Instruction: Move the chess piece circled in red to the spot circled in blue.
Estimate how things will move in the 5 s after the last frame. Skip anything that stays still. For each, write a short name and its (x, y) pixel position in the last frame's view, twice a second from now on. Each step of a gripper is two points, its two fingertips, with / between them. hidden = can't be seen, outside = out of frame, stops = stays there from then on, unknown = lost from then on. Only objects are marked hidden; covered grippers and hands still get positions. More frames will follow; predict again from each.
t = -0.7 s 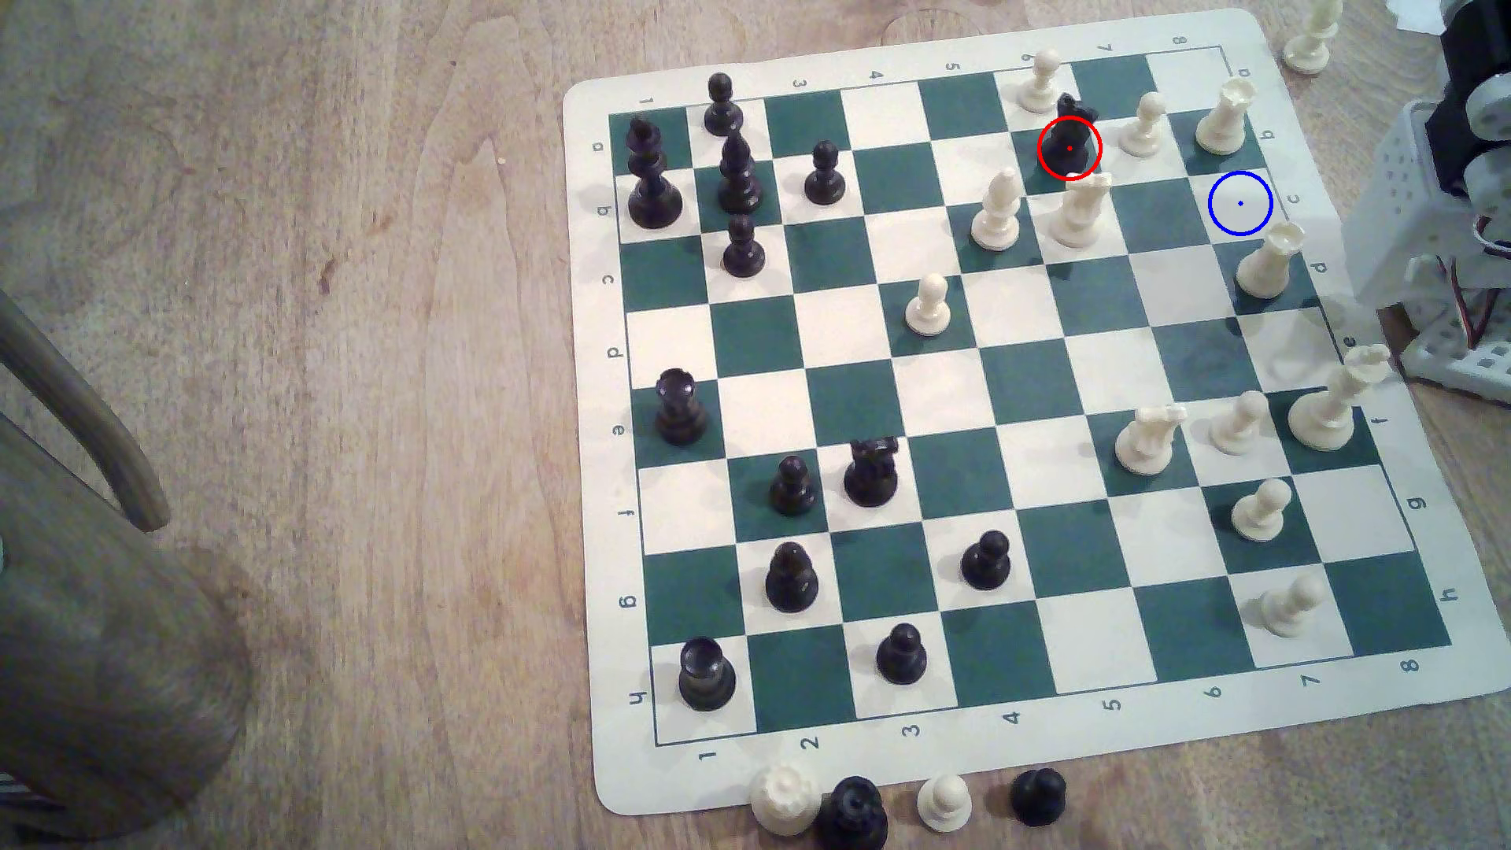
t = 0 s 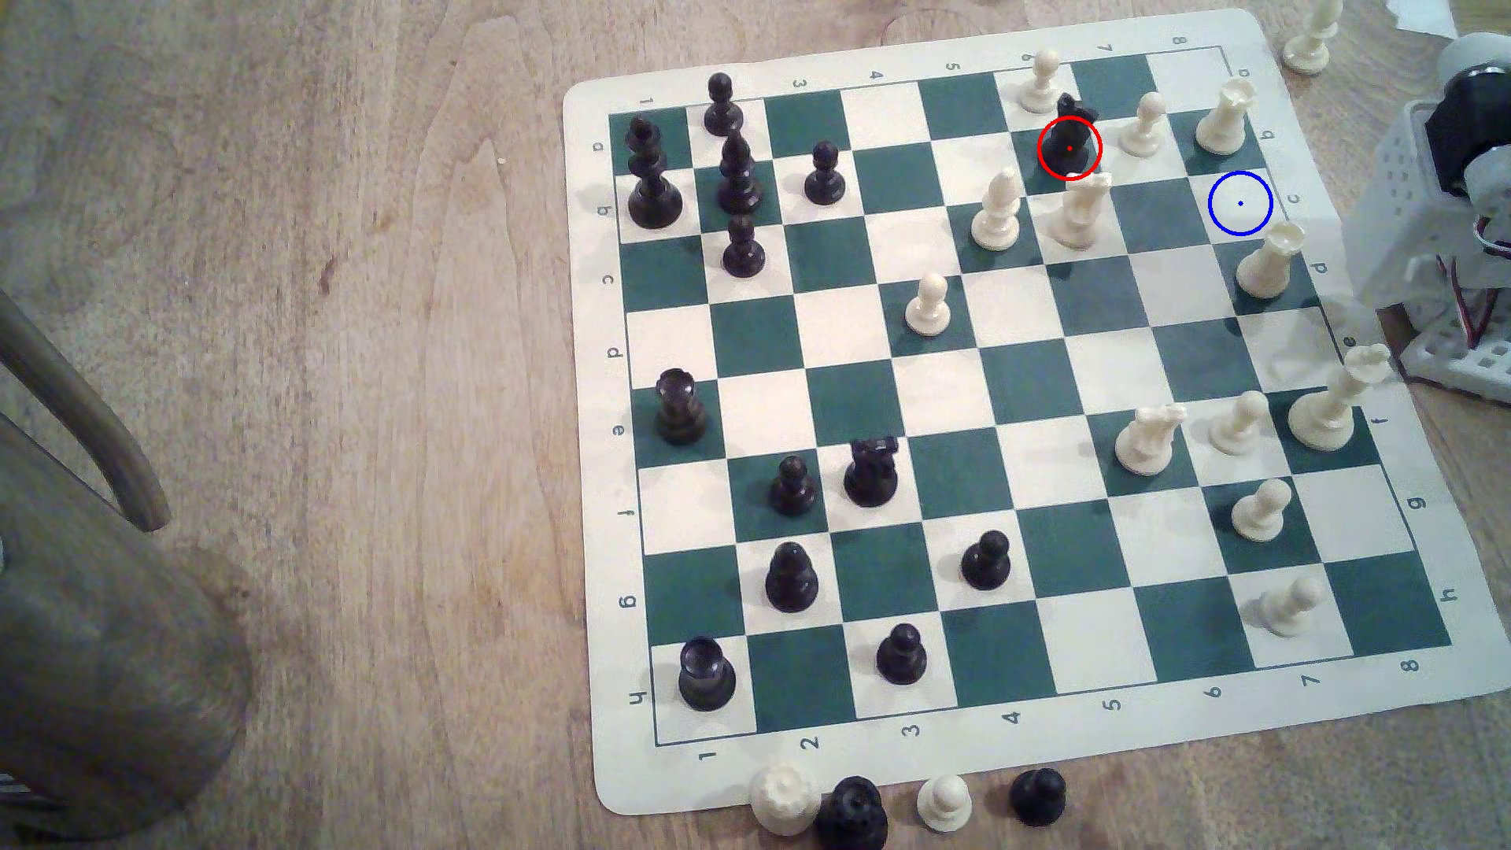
black chess knight: (1069, 135) (1069, 135) (1069, 135) (1069, 135) (1069, 135) (1069, 135) (1069, 135) (1069, 135) (1069, 135) (1069, 131) (1103, 102)
gripper: outside outside outside outside outside/(1103, 22) (1083, 61)/(1065, 92) (1065, 95)/(1046, 124) (1062, 112)/(1046, 139) (1061, 121)/(1049, 142) (1061, 124)/(1059, 129) (1076, 76)/(1074, 81)

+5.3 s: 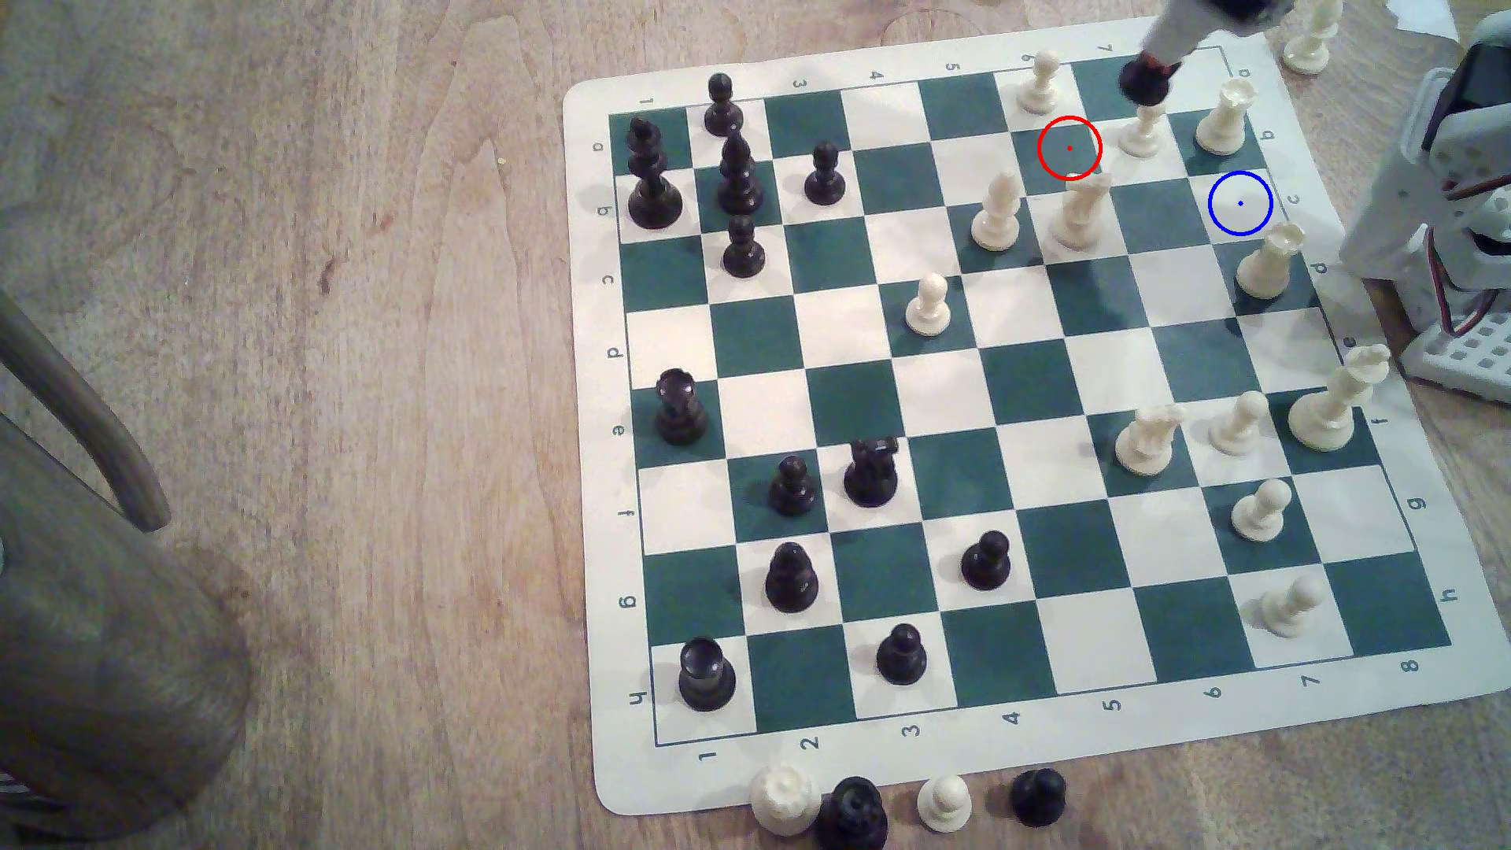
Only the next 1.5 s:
black chess knight: (1152, 69) (1249, 106) (1244, 147) (1245, 176)
gripper: (1156, 50)/(1153, 55) (1256, 95)/(1253, 100) (1257, 154)/(1254, 158) (1259, 174)/(1257, 179)

